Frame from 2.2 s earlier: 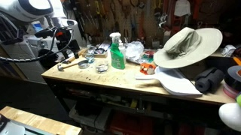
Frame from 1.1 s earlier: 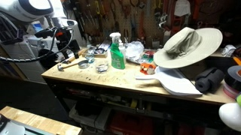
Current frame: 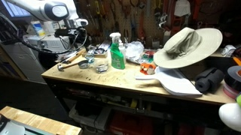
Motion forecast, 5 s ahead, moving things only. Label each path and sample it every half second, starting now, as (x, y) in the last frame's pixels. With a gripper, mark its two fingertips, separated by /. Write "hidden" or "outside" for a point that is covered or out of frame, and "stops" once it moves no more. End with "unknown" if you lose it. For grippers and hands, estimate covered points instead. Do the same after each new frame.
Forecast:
small blue glass jar: (90, 58) (90, 58) (90, 58) (90, 58) (90, 58) (90, 58) (90, 58) (89, 57) (88, 55) (87, 53) (87, 53)
gripper: (88, 51)/(78, 50) (92, 55)/(83, 54) (96, 56)/(87, 55) (95, 56)/(87, 54) (97, 56)/(88, 54) (97, 57)/(90, 55) (95, 57)/(93, 57) (94, 58)/(91, 57) (93, 56)/(92, 55) (91, 52)/(90, 52) (89, 51)/(88, 51)

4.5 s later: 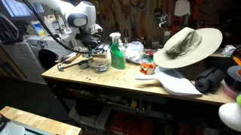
gripper: (91, 52)/(90, 52) (89, 51)/(88, 51) (88, 49)/(87, 50) (87, 49)/(86, 50) (86, 50)/(85, 51) (86, 50)/(85, 51) (87, 49)/(86, 50) (85, 50)/(85, 52) stops

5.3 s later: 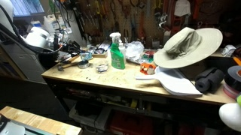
small blue glass jar: (86, 56) (84, 55) (84, 54) (83, 50) (82, 49) (83, 50) (86, 51) (85, 50) (81, 51) (74, 53) (69, 55)
gripper: (85, 51)/(85, 52) (83, 50)/(83, 51) (82, 49)/(82, 51) (81, 45)/(81, 46) (79, 44)/(80, 45) (80, 45)/(81, 47) (83, 47)/(84, 48) (85, 44)/(85, 45) (82, 45)/(81, 46) (76, 49)/(75, 50) (73, 51)/(72, 52)

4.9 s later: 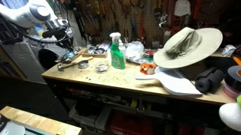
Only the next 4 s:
small blue glass jar: (69, 55) (68, 55) (69, 55) (72, 55) (75, 56) (78, 57) stops
gripper: (73, 51)/(72, 51) (73, 51)/(71, 52) (72, 51)/(70, 51) (76, 51)/(74, 51) (79, 53)/(78, 53) (81, 54)/(80, 54) (82, 54)/(80, 54) (85, 53)/(78, 52) (89, 50)/(80, 50)

